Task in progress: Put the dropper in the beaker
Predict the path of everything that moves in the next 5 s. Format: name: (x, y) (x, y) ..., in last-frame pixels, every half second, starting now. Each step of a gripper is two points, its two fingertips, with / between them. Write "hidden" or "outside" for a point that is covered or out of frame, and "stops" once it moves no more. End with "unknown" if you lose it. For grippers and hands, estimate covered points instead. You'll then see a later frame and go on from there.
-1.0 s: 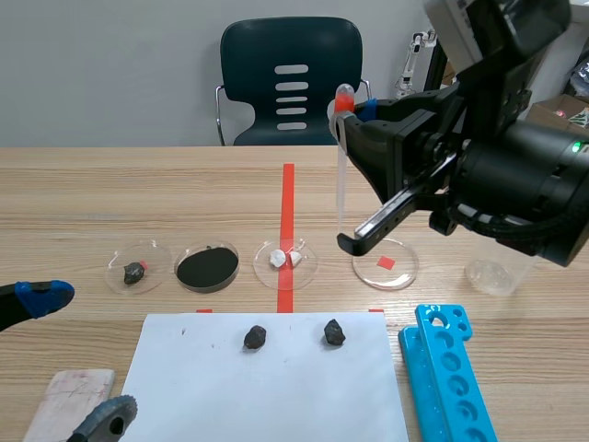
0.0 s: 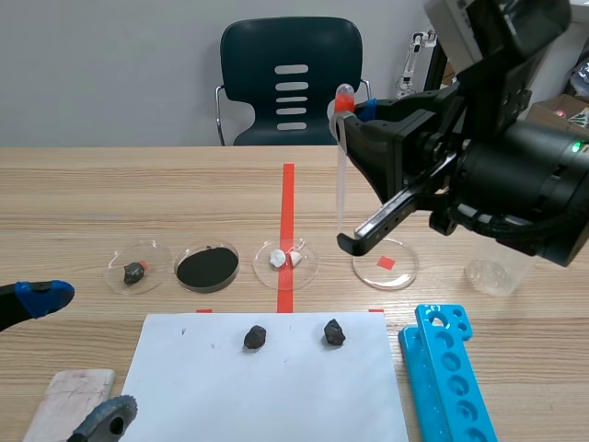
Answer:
clear plastic dropper with red band: (342, 152) (412, 140) (482, 127) (568, 127) (563, 160) (549, 161) (535, 161) (531, 161) (549, 164) (540, 185) (516, 196)
robot's right gripper: (338, 129)/(340, 127) (365, 120)/(367, 118) (482, 101)/(484, 100) (580, 93)/(583, 92) (571, 134)/(573, 133) (541, 129)/(543, 128) (527, 145)/(530, 144) (537, 135)/(539, 134) (557, 131)/(560, 130) (551, 154)/(553, 154) (517, 167)/(519, 166)

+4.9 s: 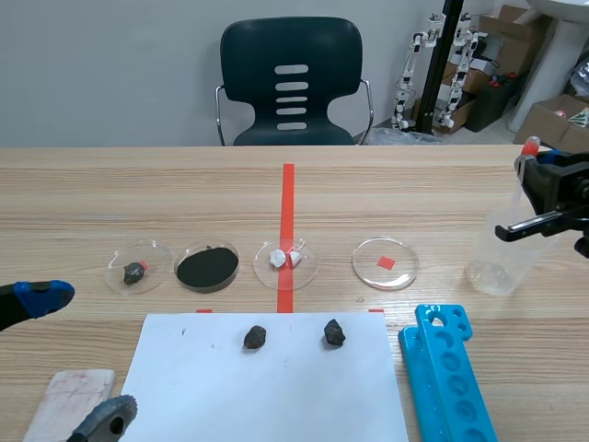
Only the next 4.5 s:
clear plastic dropper with red band: (517, 194) (513, 204) (503, 221) (492, 237) (494, 239) stops
robot's right gripper: (521, 165)/(523, 165) (514, 182)/(516, 181) (509, 183)/(520, 179) (488, 187)/(538, 169) (488, 186)/(538, 169) (470, 193)/(555, 163) stops

